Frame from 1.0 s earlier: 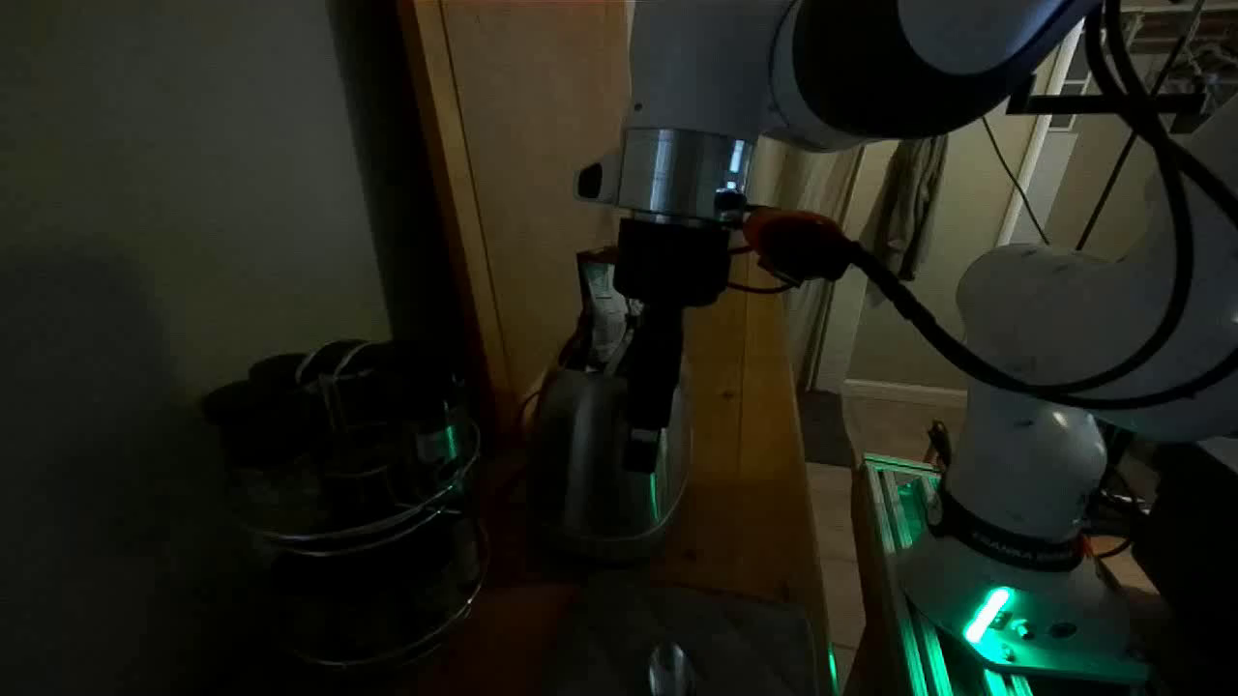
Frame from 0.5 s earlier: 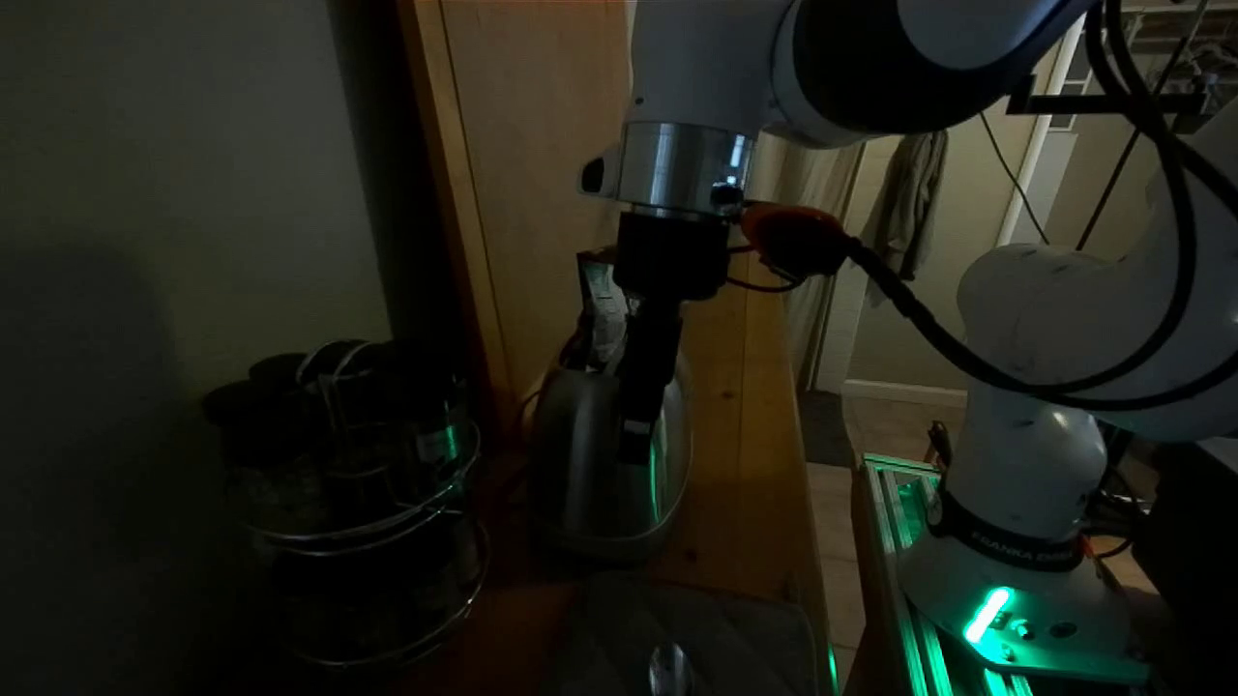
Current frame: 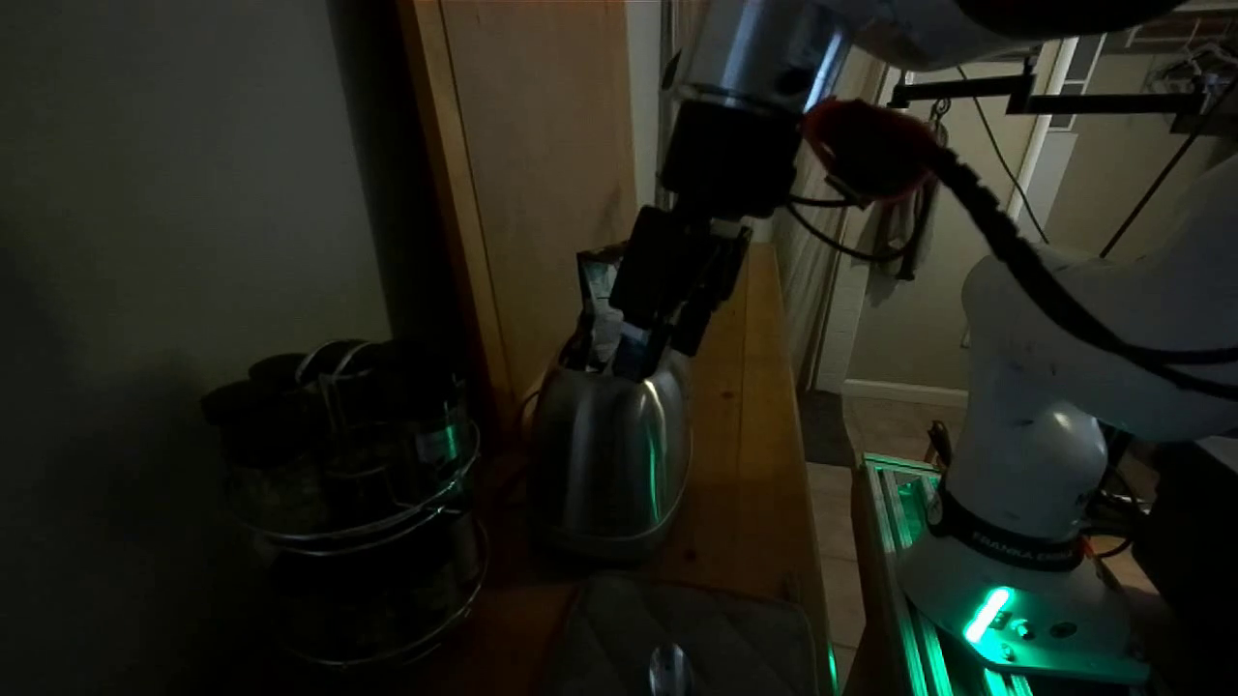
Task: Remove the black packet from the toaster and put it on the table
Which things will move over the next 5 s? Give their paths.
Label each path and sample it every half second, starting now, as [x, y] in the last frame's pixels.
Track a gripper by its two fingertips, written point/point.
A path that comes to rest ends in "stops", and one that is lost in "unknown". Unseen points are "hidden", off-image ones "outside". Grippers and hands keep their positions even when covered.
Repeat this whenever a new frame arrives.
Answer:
black snack packet: [607, 309] [607, 309] [607, 309] [607, 309] [607, 310] [608, 312] [612, 317] [617, 318] [630, 296] [657, 252] [671, 213]
gripper: [680, 349]/[628, 372] [734, 275]/[665, 264] [729, 224]/[657, 203] [693, 204]/[622, 181] [665, 221]/[596, 202] [628, 263]/[571, 249] [644, 283]/[588, 275] [635, 291]/[613, 289] [638, 269]/[638, 269] [672, 224]/[671, 224] [686, 188]/[686, 187]

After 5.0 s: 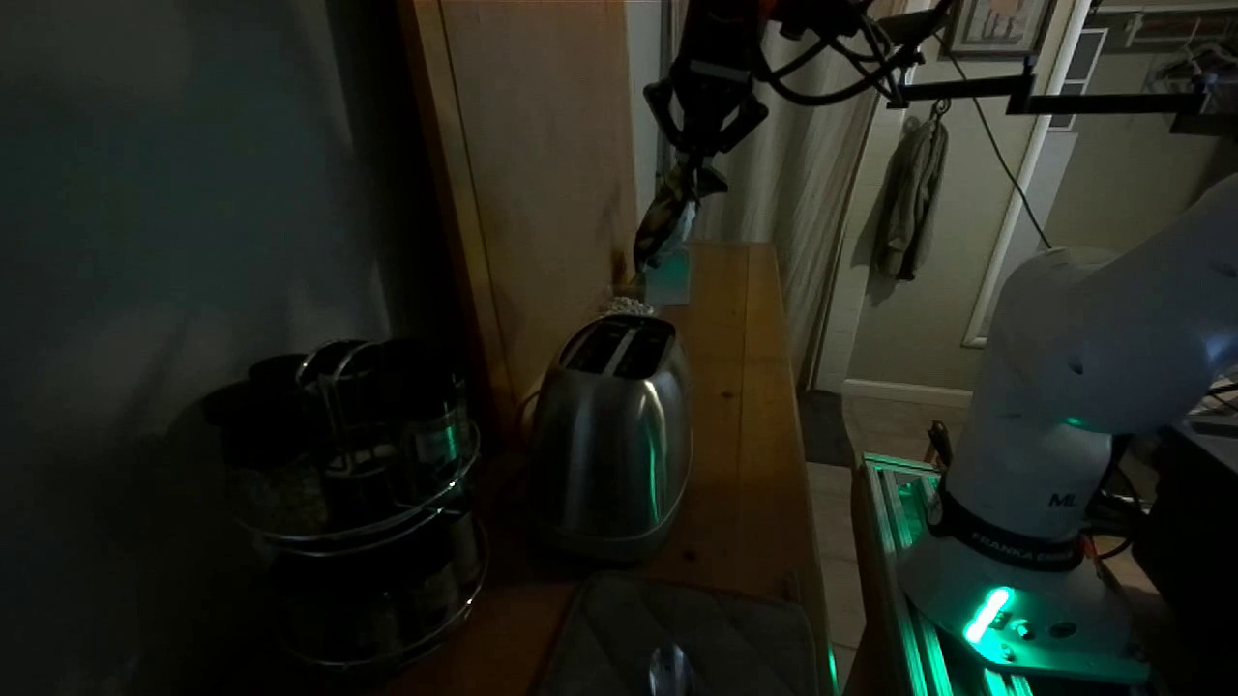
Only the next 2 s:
black snack packet: [671, 213] [701, 245] [740, 400] stops
gripper: [686, 188]/[686, 187] [708, 191]/[707, 191] [728, 197]/[692, 192] [748, 182]/[678, 180] [760, 170]/[698, 186]

